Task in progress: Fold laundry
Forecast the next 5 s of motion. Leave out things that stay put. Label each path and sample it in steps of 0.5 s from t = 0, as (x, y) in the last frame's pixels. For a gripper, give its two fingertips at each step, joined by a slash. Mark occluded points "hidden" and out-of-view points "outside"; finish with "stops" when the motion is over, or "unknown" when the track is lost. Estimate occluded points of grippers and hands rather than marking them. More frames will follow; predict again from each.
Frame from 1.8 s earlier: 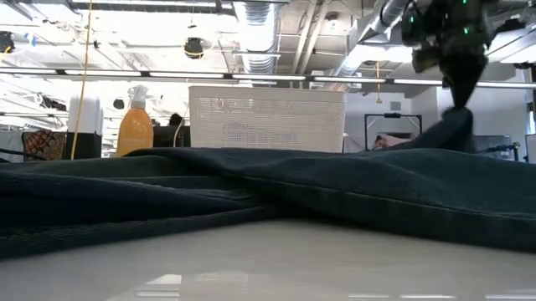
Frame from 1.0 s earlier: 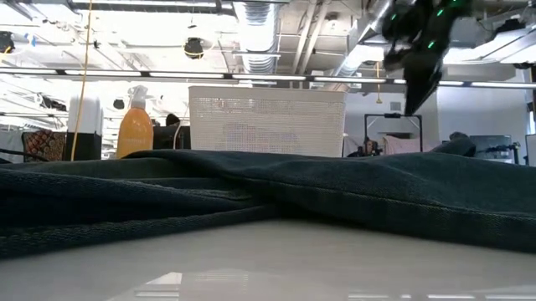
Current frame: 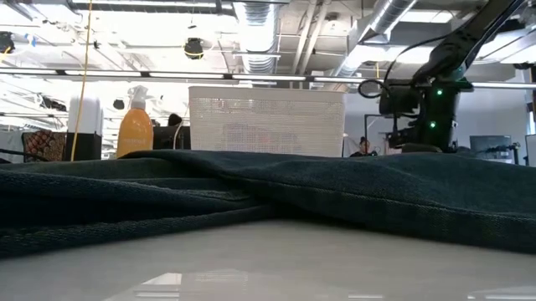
robot's right gripper: (428, 206)/(432, 204) (400, 142)/(401, 141) (404, 148)/(407, 144) (409, 161)/(413, 161) (440, 200)/(442, 198) (439, 142)/(440, 139) (527, 74)/(511, 84) outside outside stops

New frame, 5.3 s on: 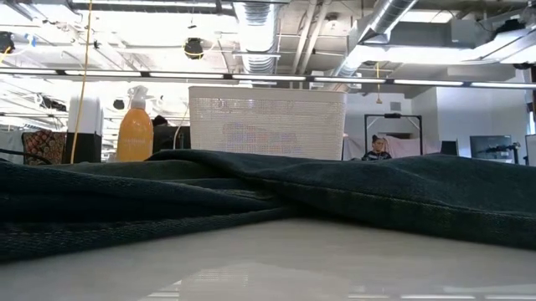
dark blue jeans: (268, 197) (268, 197) (294, 184) (309, 173) (265, 179) (227, 187) (206, 197) (199, 200) stops
robot's right gripper: outside outside outside (435, 51)/(434, 51) (404, 81)/(404, 81) (390, 122)/(391, 121) (401, 133)/(406, 126) (400, 118)/(409, 119) (409, 160)/(420, 160) (415, 187)/(425, 184) (420, 206)/(427, 202)

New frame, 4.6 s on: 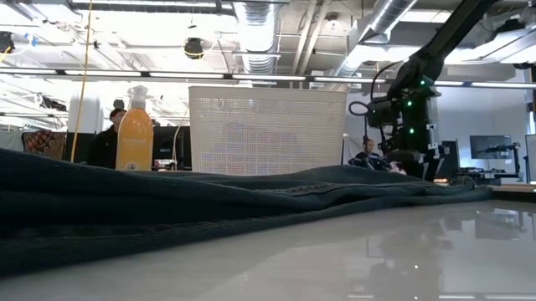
dark blue jeans: (197, 202) (201, 202) (204, 201) (236, 185) (274, 166) (290, 159) (292, 159) (296, 156) (297, 150) (285, 149) (264, 154)
robot's left gripper: outside outside outside (3, 209)/outside (209, 176)/(215, 170) (335, 224)/(358, 227) (373, 137)/(391, 144) (209, 63)/(205, 74) (61, 124)/(31, 146) outside outside
robot's right gripper: (415, 192)/(425, 189) (416, 206)/(422, 204) (410, 167)/(411, 167) (407, 61)/(407, 61) outside outside outside outside outside outside outside

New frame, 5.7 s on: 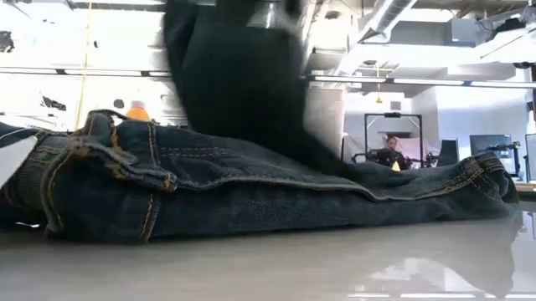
dark blue jeans: (234, 161) (224, 168) (216, 170) (212, 167) (209, 165) (209, 165) (209, 166) (202, 163) (205, 171) stops
robot's left gripper: outside outside outside outside outside (257, 47)/(266, 28) (224, 112)/(232, 101) (134, 109)/(99, 64) outside outside (149, 70)/(121, 25)
robot's right gripper: (214, 27)/(215, 28) (126, 92)/(136, 101) outside (338, 61)/(334, 75) (339, 78)/(335, 92) (330, 57)/(328, 76) (333, 57)/(333, 73) (340, 69)/(339, 83) (341, 70)/(340, 83) (386, 52)/(381, 71) (469, 71)/(451, 86)

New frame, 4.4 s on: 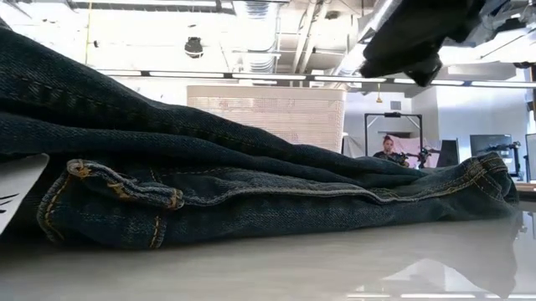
dark blue jeans: (205, 171) (203, 171) (207, 174) (207, 174) (207, 174) (207, 174) (207, 174) (207, 174) (207, 174) (219, 166) (243, 159)
robot's left gripper: outside (121, 71)/(87, 24) (226, 16)/outside (220, 34)/outside (250, 56)/(237, 27) (292, 81)/(298, 64) (321, 117)/(332, 109) (321, 119)/(331, 110) (319, 123)/(329, 114) (318, 126)/(327, 117) (313, 118)/(321, 109)
robot's right gripper: (369, 55)/(365, 73) (454, 62)/(438, 78) (466, 81)/(450, 95) (477, 59)/(456, 79) (534, 91)/(499, 103) (522, 130)/(497, 124) (487, 157)/(459, 139) (464, 177)/(439, 157) (466, 187)/(439, 167) (440, 172)/(427, 158) (421, 116)/(421, 115)

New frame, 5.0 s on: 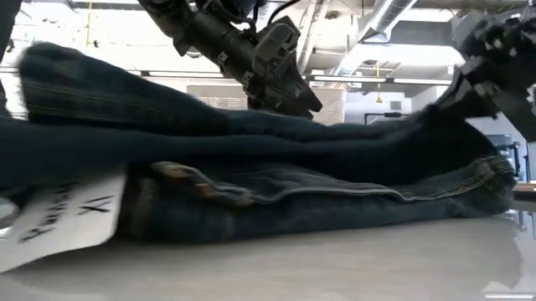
dark blue jeans: (243, 159) (301, 159) (314, 161) (309, 171) (294, 177) (264, 177) (209, 180) (205, 184) (205, 191) (202, 191) (199, 192)
robot's left gripper: (313, 118)/(321, 109) (306, 118)/(313, 109) (302, 115)/(309, 106) (292, 147)/(293, 136) (257, 217)/(256, 216) (216, 231)/(207, 226) (162, 231)/(138, 219) (131, 231)/(96, 219) (153, 179)/(121, 155) (117, 187)/(76, 162) (132, 101)/(95, 53)
robot's right gripper: (421, 116)/(421, 115) (426, 92)/(427, 92) (434, 98)/(434, 98) (472, 140)/(472, 139) (497, 158)/(494, 152) (459, 108)/(454, 103) (404, 160)/(403, 158) (454, 194)/(450, 190) (356, 119)/(355, 122) (355, 191)/(357, 189) (357, 142)/(360, 140)

